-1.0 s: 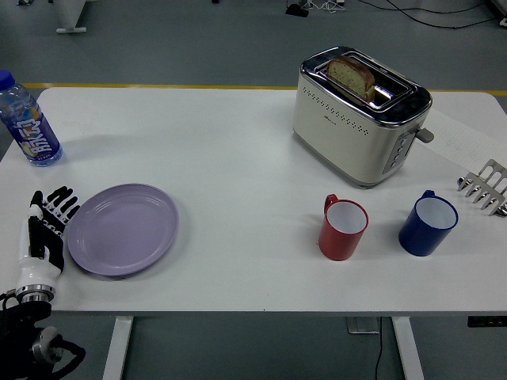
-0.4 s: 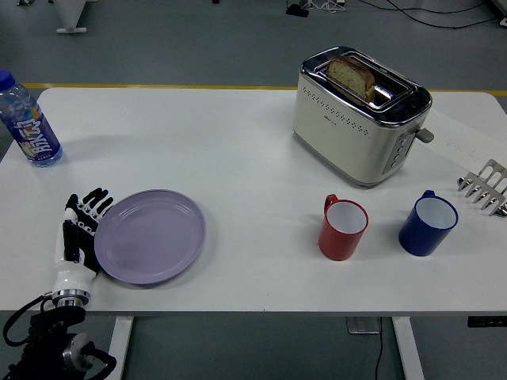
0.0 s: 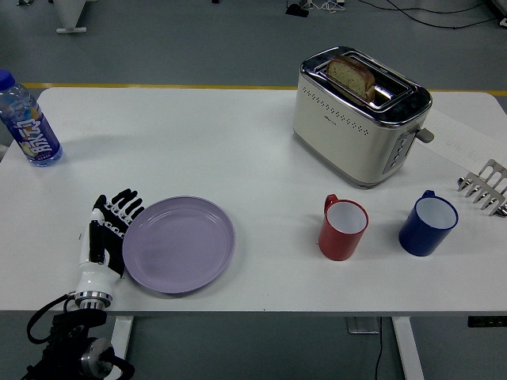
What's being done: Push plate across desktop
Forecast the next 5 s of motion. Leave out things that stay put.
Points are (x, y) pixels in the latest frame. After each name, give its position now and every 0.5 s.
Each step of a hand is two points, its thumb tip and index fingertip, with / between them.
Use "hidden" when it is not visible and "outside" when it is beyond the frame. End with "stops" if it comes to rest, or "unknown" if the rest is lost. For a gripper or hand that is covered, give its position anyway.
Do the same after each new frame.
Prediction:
purple plate: (179, 245) (208, 251) (227, 255) (241, 259) stops
black and white robot hand: (102, 196)/(128, 190) (132, 196)/(159, 192) (151, 196)/(177, 192) (164, 199)/(192, 196) (156, 192)/(184, 188) (103, 177)/(130, 177) (60, 168)/(87, 170) (40, 171)/(67, 171) (32, 170)/(60, 170) (29, 168)/(57, 168) (26, 169)/(54, 169)

